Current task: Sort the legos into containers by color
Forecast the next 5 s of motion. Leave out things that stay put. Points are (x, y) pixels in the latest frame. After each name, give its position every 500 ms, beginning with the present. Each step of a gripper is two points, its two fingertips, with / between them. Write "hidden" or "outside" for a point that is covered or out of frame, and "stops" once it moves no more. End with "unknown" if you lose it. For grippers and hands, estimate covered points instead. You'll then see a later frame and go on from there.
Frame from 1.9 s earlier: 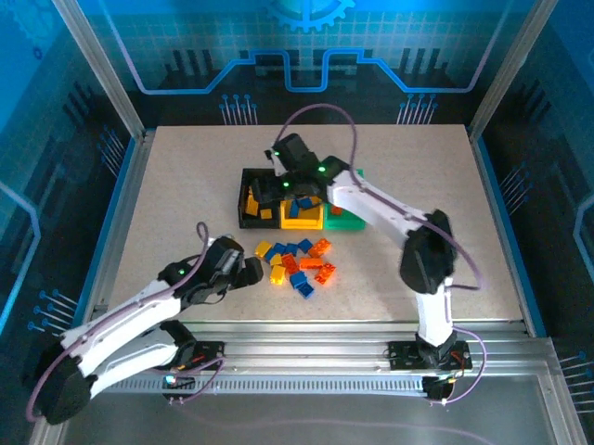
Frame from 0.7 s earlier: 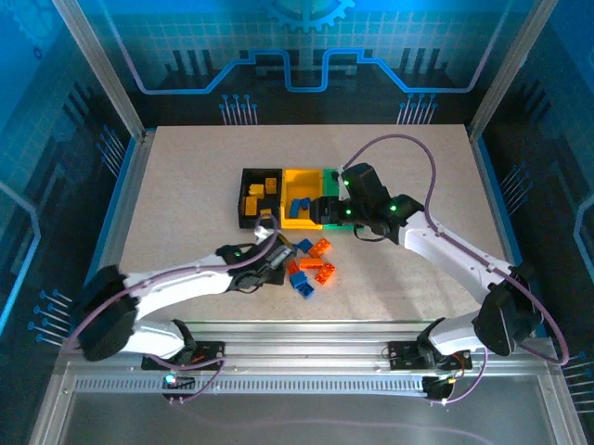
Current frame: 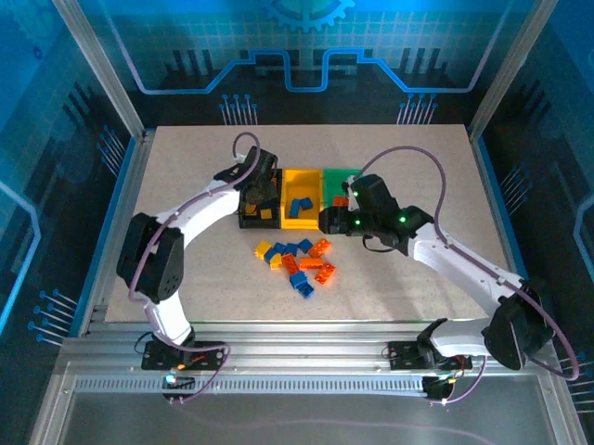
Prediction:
blue lego brick: (305, 290) (305, 290) (305, 290) hidden hidden hidden hidden hidden hidden (291, 201) (291, 201)
robot's left gripper: (256, 191)/(264, 189) (254, 194)/(275, 188) (253, 207)/(284, 200) (223, 251)/(253, 241) (221, 254)/(251, 244) (220, 257)/(250, 246) (218, 269)/(248, 258) (218, 274)/(247, 261) stops
robot's right gripper: (323, 220)/(344, 220) (327, 227)/(349, 227) (312, 259)/(330, 255) (298, 293)/(315, 283) (300, 300)/(316, 288) (309, 295)/(318, 288) (312, 233)/(323, 229) (291, 202)/(304, 199) (290, 206)/(313, 201) (292, 280)/(313, 268) (292, 289)/(311, 278)

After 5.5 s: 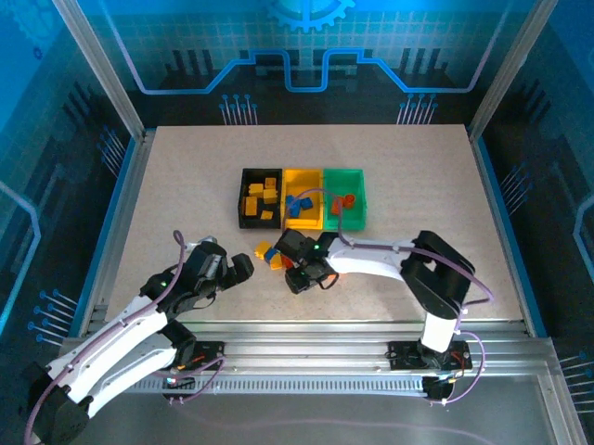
orange lego brick: (331, 269) (333, 268) (333, 268) hidden hidden hidden hidden (343, 189) stops
robot's left gripper: (217, 278)/(246, 265) (219, 282)/(248, 269) (220, 283)/(249, 270) (221, 283)/(249, 271) (223, 283)/(251, 270) (222, 283)/(251, 271) (222, 283)/(251, 271) (223, 282)/(251, 269) (222, 283)/(251, 270) (257, 261)/(286, 260) (298, 251)/(318, 262)
robot's right gripper: (296, 284)/(309, 277) (298, 214)/(312, 211) (292, 195)/(312, 192) (310, 210)/(333, 207) (329, 274)/(353, 267) (321, 275)/(346, 265) (327, 270)/(345, 263) (334, 200)/(354, 199) (328, 183)/(353, 186) (336, 194)/(361, 197) (357, 213)/(381, 218)

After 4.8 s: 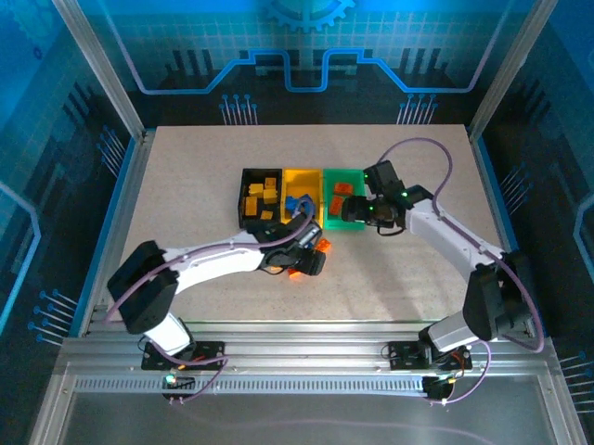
robot's left gripper: (293, 254)/(316, 262) (305, 252)/(320, 262) (306, 260)/(322, 272) (308, 269)/(323, 280) (309, 267)/(315, 271) (331, 193)/(338, 194) (338, 191)/(349, 192) (329, 185)/(360, 186) (269, 222)/(302, 221) (217, 263)/(249, 255) (214, 265)/(246, 257)
robot's right gripper: (348, 213)/(373, 216) (359, 214)/(383, 219) (363, 210)/(386, 217) (367, 212)/(390, 219) (372, 210)/(395, 217) (379, 216)/(402, 225) (378, 216)/(400, 225) (373, 213)/(395, 222) (312, 256)/(335, 252) (282, 269)/(301, 259) (296, 272)/(305, 268)

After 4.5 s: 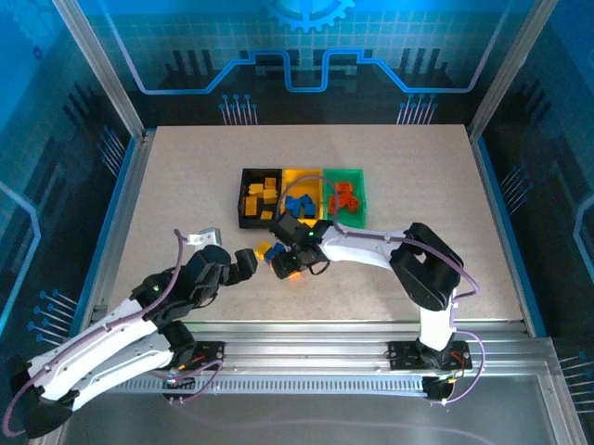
orange lego brick: (291, 265) hidden hidden (333, 197) (333, 196) (333, 195) hidden hidden hidden hidden (333, 195)
orange lego brick: hidden hidden hidden (319, 248) (319, 248) (319, 248) (327, 241) (339, 230) (339, 223) (339, 216) (339, 211)
robot's left gripper: (217, 263)/(249, 255) (214, 265)/(246, 257) (219, 266)/(251, 258) (221, 268)/(253, 260) (221, 268)/(253, 260) (220, 272)/(251, 264) (220, 273)/(250, 265) (219, 274)/(250, 268) (222, 273)/(254, 267) (257, 260)/(279, 259) (273, 263)/(287, 264)
robot's right gripper: (282, 269)/(301, 259) (296, 273)/(305, 268) (330, 217)/(341, 215) (326, 190)/(347, 190) (315, 226)/(341, 229) (314, 241)/(338, 249) (325, 248)/(337, 252) (333, 217)/(344, 218) (335, 182)/(352, 181) (333, 178)/(358, 177) (335, 184)/(360, 184)

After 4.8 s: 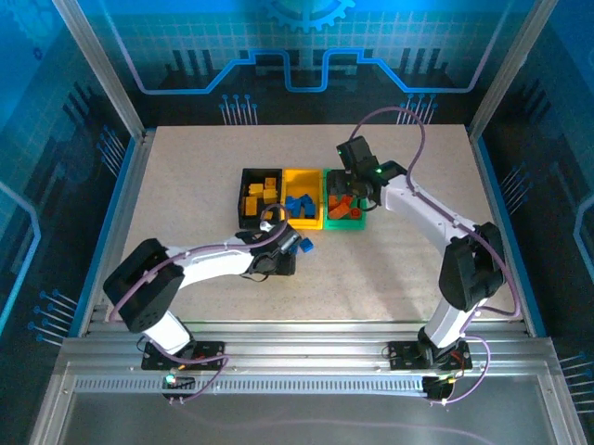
yellow lego brick: hidden hidden (263, 249) (263, 249) (263, 249) (260, 252) (249, 262) hidden hidden hidden hidden
robot's left gripper: (267, 264)/(287, 264) (280, 261)/(289, 263) (262, 215)/(272, 213) (255, 194)/(269, 191) (243, 218)/(272, 212) (248, 245)/(273, 238) (235, 257)/(252, 252) (230, 267)/(259, 261) (237, 262)/(251, 260) (249, 201)/(262, 197) (246, 192)/(275, 185)
robot's right gripper: (335, 184)/(361, 183) (339, 184)/(365, 185) (342, 193)/(368, 195) (344, 194)/(369, 197) (345, 195)/(370, 198) (345, 196)/(370, 200) (347, 193)/(372, 197) (346, 197)/(371, 201) stops

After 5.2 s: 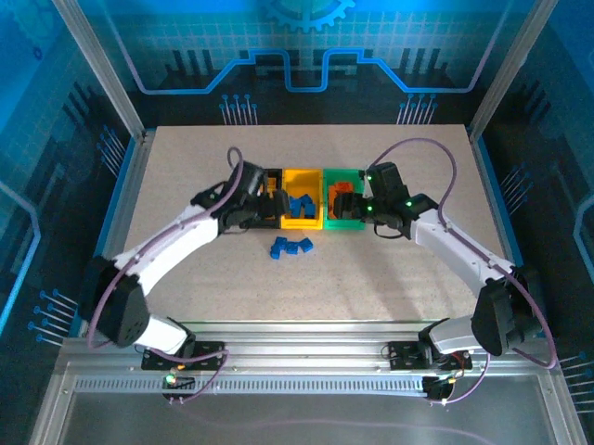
blue lego brick: (276, 252) hidden hidden hidden hidden hidden (305, 191) (305, 191) hidden hidden hidden
robot's left gripper: (252, 208)/(281, 203) (258, 255)/(281, 252) (271, 253)/(277, 253) (280, 209)/(286, 208) (301, 187)/(316, 185) (290, 194)/(320, 189) (234, 254)/(263, 246) (224, 263)/(254, 253) (225, 266)/(255, 256) (223, 268)/(253, 258) (220, 269)/(251, 259)
robot's right gripper: (338, 207)/(362, 209) (327, 219)/(349, 219) (327, 219)/(349, 219) (328, 222)/(350, 222) (330, 233)/(352, 232) (312, 249)/(331, 244) (302, 245)/(317, 239) (303, 247)/(312, 243) (305, 223)/(314, 220) (296, 192)/(312, 189) (289, 220)/(313, 214)

